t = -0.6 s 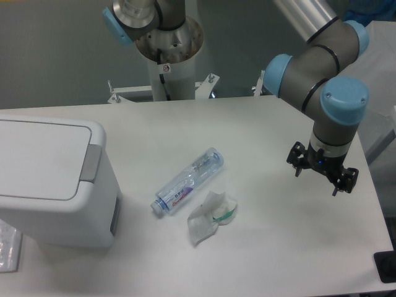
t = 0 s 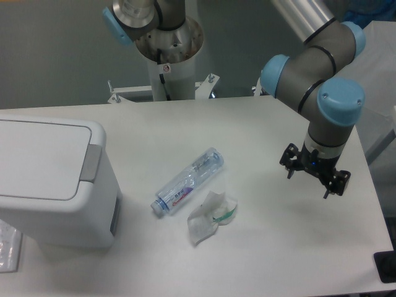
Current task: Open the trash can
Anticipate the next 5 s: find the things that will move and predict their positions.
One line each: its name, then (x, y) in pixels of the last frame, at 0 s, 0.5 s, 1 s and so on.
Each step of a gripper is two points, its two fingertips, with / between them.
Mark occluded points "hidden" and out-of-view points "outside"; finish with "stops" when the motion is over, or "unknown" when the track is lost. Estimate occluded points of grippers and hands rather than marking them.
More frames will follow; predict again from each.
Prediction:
gripper: (330, 194)/(296, 176) (307, 196)/(272, 180) (284, 206)/(243, 196) (223, 198)/(177, 185) (160, 188)/(116, 166) (146, 181)/(104, 160) (139, 186)/(97, 164) (137, 189)/(95, 167) (137, 189)/(95, 166) (168, 190)/(121, 168) (257, 217)/(213, 206)

